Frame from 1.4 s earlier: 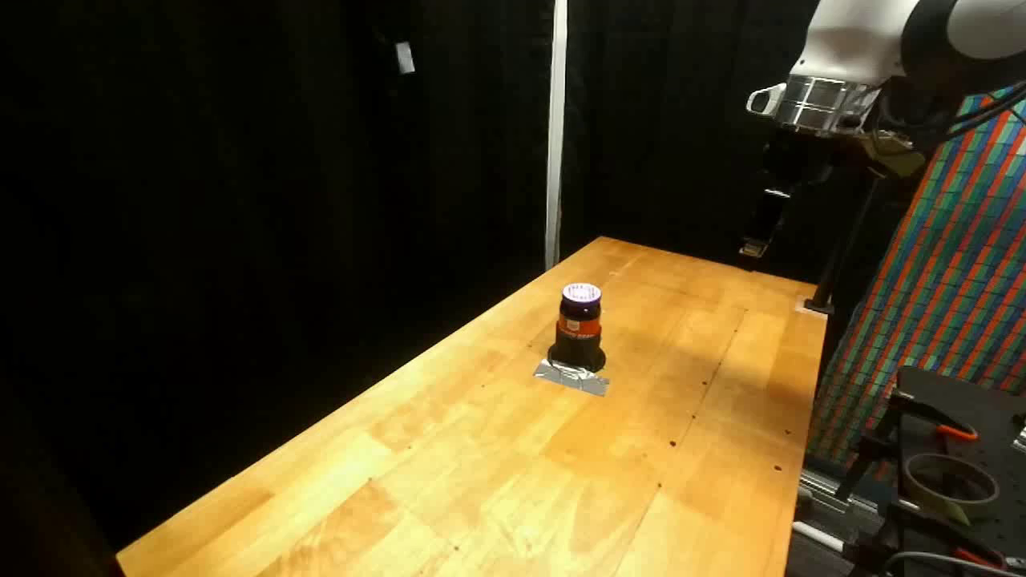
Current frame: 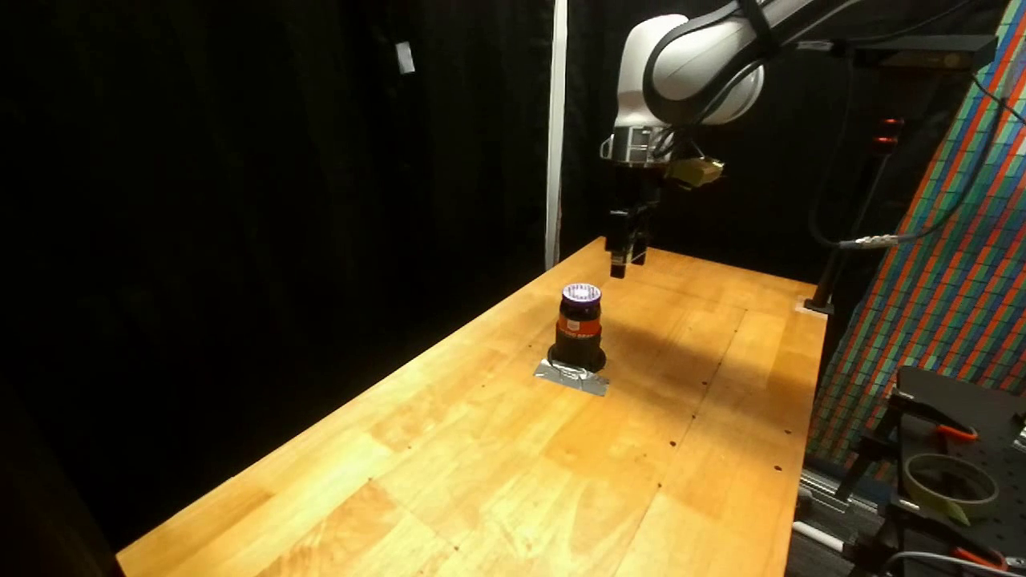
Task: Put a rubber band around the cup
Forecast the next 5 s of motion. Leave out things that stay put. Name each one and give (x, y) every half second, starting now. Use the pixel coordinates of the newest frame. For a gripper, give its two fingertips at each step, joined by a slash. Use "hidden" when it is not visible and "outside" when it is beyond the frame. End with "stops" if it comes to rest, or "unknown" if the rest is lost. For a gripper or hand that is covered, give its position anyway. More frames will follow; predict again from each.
thin tan rubber band: (627, 264) (568, 272) (541, 283) (541, 288) (553, 290) (565, 291) (574, 297) (583, 305) (592, 312) (587, 319) (593, 323)
gripper: (637, 263)/(619, 277) (578, 270)/(557, 284) (552, 286)/(530, 303) (553, 280)/(528, 298) (590, 279)/(568, 298) (583, 291)/(561, 311) (586, 298)/(565, 318) (596, 292)/(576, 312) (614, 311)/(596, 334) (597, 310)/(582, 332) (620, 322)/(603, 346)

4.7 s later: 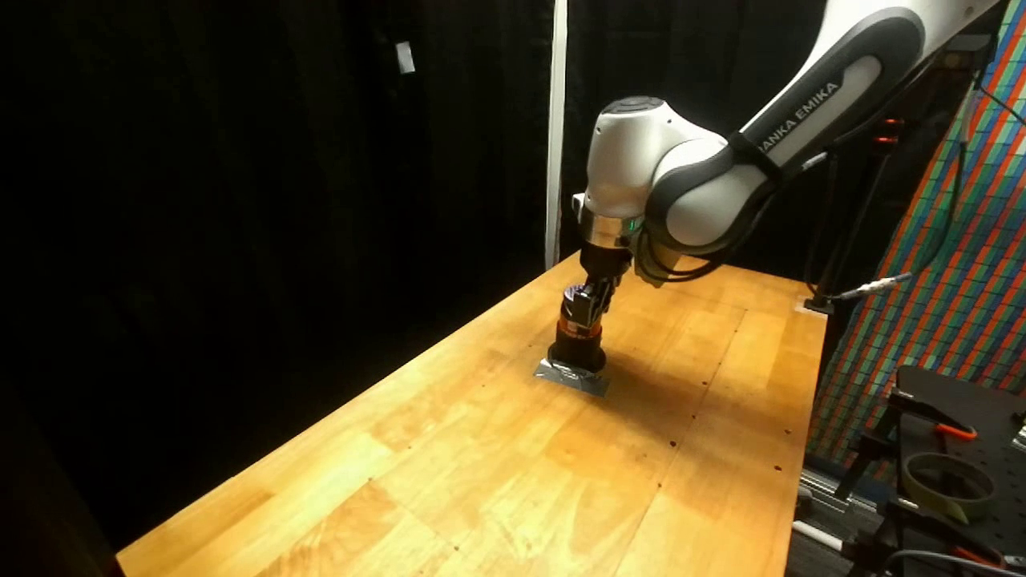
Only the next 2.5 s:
thin tan rubber band: (583, 322) (602, 324) (613, 304) (626, 291) (645, 313) (651, 324)
gripper: (600, 311)/(583, 333) (647, 325)/(629, 350) (651, 305)/(645, 313) (621, 270)/(621, 271) (643, 312)/(635, 322) (671, 295)/(646, 324)

